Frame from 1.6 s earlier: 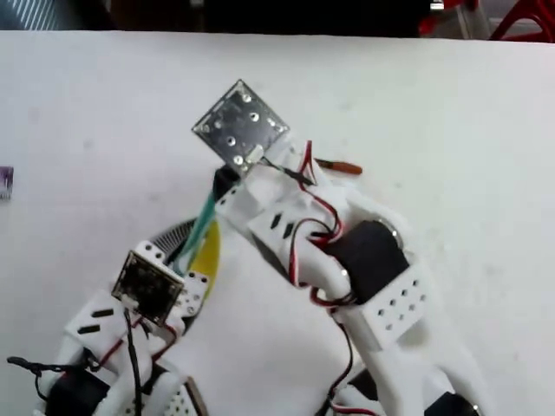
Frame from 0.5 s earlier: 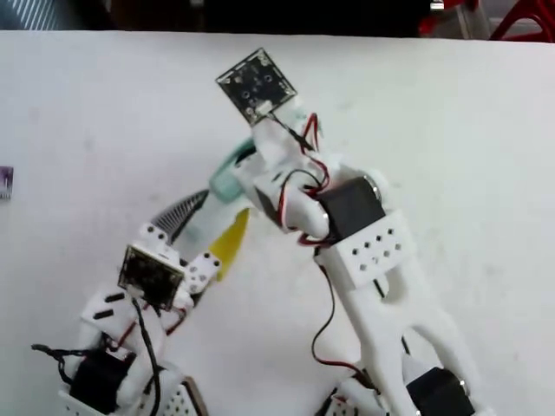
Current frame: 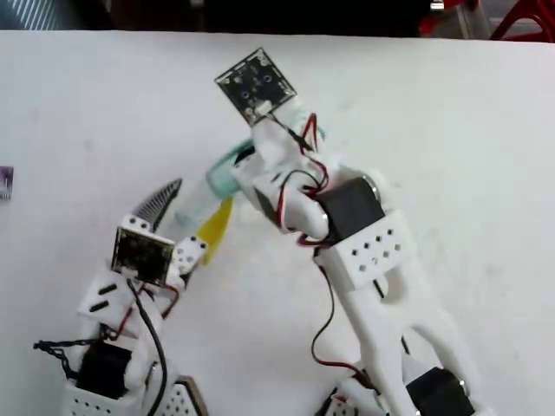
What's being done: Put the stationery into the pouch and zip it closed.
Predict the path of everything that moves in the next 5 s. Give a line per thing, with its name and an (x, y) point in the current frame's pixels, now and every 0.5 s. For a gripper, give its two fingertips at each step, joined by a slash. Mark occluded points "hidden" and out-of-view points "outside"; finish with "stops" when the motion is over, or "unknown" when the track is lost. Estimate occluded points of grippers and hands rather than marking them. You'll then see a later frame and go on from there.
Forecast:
teal mesh zipper pouch: (247, 176) (246, 176) (242, 176) (230, 176) (218, 177) (209, 179) (208, 185) (204, 186) stops
yellow pen: hidden hidden hidden hidden hidden (326, 205) (326, 205) (326, 205) (326, 206) (325, 211) (324, 216)
left gripper: (181, 179)/(232, 197) (195, 169)/(236, 195) (205, 162)/(238, 193) (198, 166)/(224, 187) (190, 170)/(211, 181) (186, 176)/(201, 178) (188, 184)/(204, 187) (184, 191)/(204, 194) (180, 196)/(205, 200) stops
right gripper: (240, 156)/(251, 149) (234, 158)/(245, 151) (236, 160)/(248, 152) (269, 163)/(286, 151) (302, 165)/(324, 151) (332, 171)/(357, 153) (337, 184)/(358, 162) (334, 194)/(350, 170) (331, 202)/(343, 177) (329, 200)/(339, 180) (328, 198)/(336, 181)

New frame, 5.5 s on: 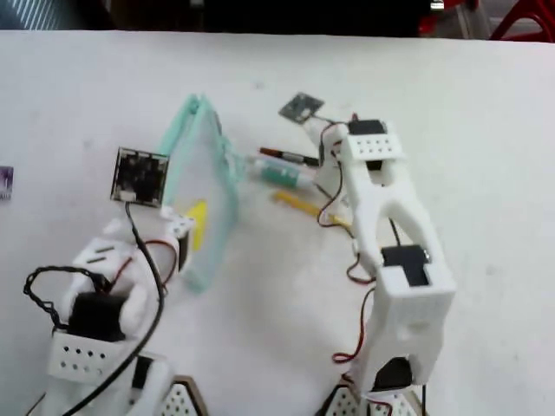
teal mesh zipper pouch: (201, 187) (207, 186) (214, 191) (218, 199) (219, 203) (219, 201) (220, 197) (221, 193) (214, 186) (208, 182) (203, 182)
light blue eraser: hidden (290, 115) (243, 123) (194, 147) (177, 145) hidden hidden hidden hidden hidden hidden
left gripper: (180, 196)/(205, 200) (179, 197)/(226, 205) (184, 203)/(234, 215) (186, 206)/(234, 222) (188, 205)/(232, 223) (185, 203)/(228, 221) (181, 201)/(224, 220) (178, 199)/(220, 218) (173, 197)/(212, 212) (171, 196)/(209, 203) (166, 193)/(206, 194)
right gripper: (330, 191)/(339, 175) (299, 137)/(321, 126) (229, 126)/(256, 113) (184, 154)/(208, 138) (165, 152)/(189, 137) (168, 156)/(197, 137) (176, 165)/(211, 140) (184, 174)/(224, 142) (190, 170)/(233, 136) (226, 150)/(274, 117) (288, 145)/(330, 119)

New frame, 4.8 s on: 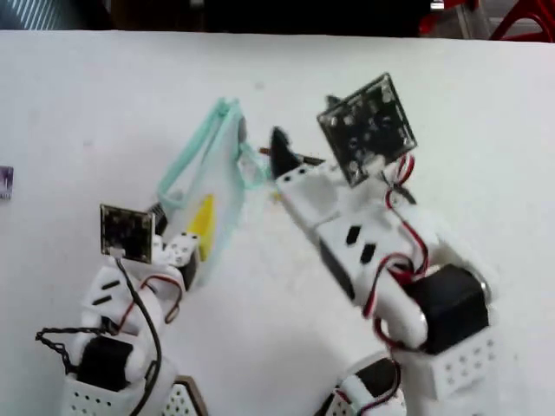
teal mesh zipper pouch: (207, 182) (196, 181) (196, 181) (196, 181) (196, 181) (196, 181) (202, 183) stops
yellow pen: (324, 216) (324, 216) (324, 216) (325, 217) (322, 173) (294, 181) (232, 147) (168, 101) (165, 105) (176, 122) (185, 136)
left gripper: (171, 195)/(211, 195) (159, 191)/(198, 192) (159, 191)/(198, 191) (159, 191)/(198, 191) (159, 191)/(198, 191) (159, 191)/(198, 191) (167, 193)/(206, 193) stops
right gripper: (276, 127)/(330, 96) (307, 172)/(330, 154) (304, 218)/(315, 194) (307, 209)/(314, 200) (314, 172)/(323, 164) (277, 175)/(290, 164) (206, 132)/(223, 119) (145, 85)/(165, 76) (144, 92)/(164, 84) (158, 112)/(177, 104) (169, 128)/(189, 118)

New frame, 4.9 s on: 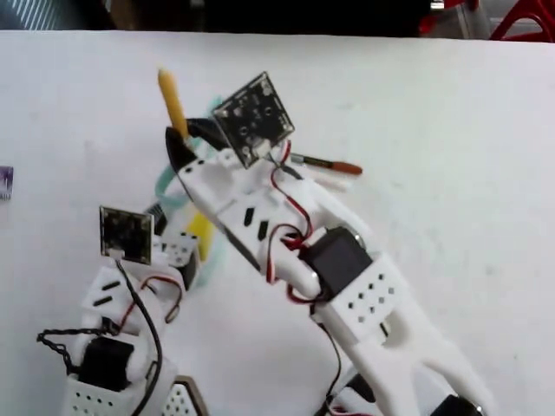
teal mesh zipper pouch: (204, 183) (204, 183) (204, 183) (204, 183) (203, 183) (190, 180) (190, 180) (190, 180) (190, 180) (198, 183) (209, 185)
green and white glue stick: hidden hidden hidden hidden (283, 175) (283, 175) (280, 174) (278, 171) (287, 169) (298, 145) (209, 123)
left gripper: (169, 194)/(208, 194) (169, 194)/(208, 194) (169, 194)/(208, 194) (169, 194)/(209, 194) (168, 194)/(208, 193) (152, 192)/(193, 190) (152, 192)/(193, 190) (152, 192)/(193, 190) (152, 192)/(193, 190) (162, 193)/(210, 197) (174, 205)/(224, 210)
right gripper: (169, 127)/(187, 120) (171, 131)/(197, 111) (173, 134)/(207, 103) (248, 147)/(274, 123) (299, 166)/(317, 146) (289, 182)/(302, 159) (278, 186)/(290, 158) (278, 181)/(289, 163) (287, 178)/(298, 164) (294, 161)/(310, 150) (201, 139)/(224, 116)

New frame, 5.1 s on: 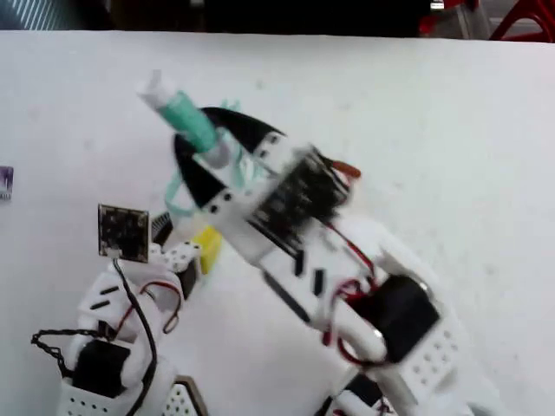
green and white glue stick: (186, 120) (188, 103) (178, 110) (170, 125) (175, 148) (171, 147) (180, 146) (165, 136) hidden hidden hidden
left gripper: (177, 207)/(225, 213) (177, 207)/(225, 212) (177, 207)/(224, 213) (174, 208)/(222, 214) (167, 208)/(218, 217) (167, 206)/(216, 217) (172, 205)/(217, 216) (169, 203)/(215, 210) stops
right gripper: (178, 134)/(202, 108) (181, 122)/(208, 107) (171, 128)/(197, 113) (164, 141)/(188, 125) (171, 164)/(193, 145) (171, 166)/(191, 146) (183, 171)/(210, 143) (168, 140)/(194, 110) (109, 107)/(136, 86) (111, 91)/(127, 83) (114, 98)/(125, 92)

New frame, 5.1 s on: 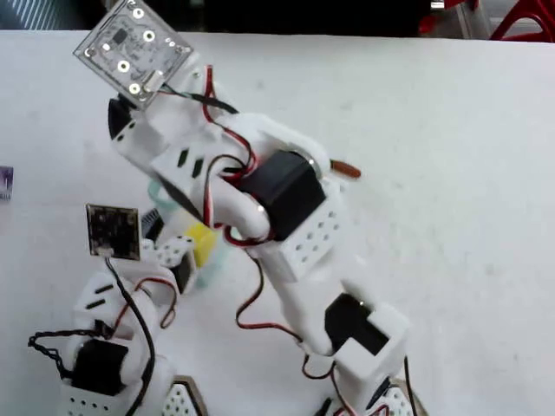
pastel white pen: (302, 164) (302, 164) hidden hidden (302, 164) (302, 164) (302, 164) (302, 164) (302, 164) (301, 164) (317, 144)
right gripper: (113, 100)/(123, 94) (114, 110)/(125, 104) (161, 95)/(173, 88) (208, 79)/(220, 73) (375, 47)/(386, 46) (378, 131)/(392, 124) (353, 157)/(376, 141) (330, 166)/(348, 143) (306, 174)/(320, 146) (307, 174)/(317, 155) (320, 154)/(328, 142)

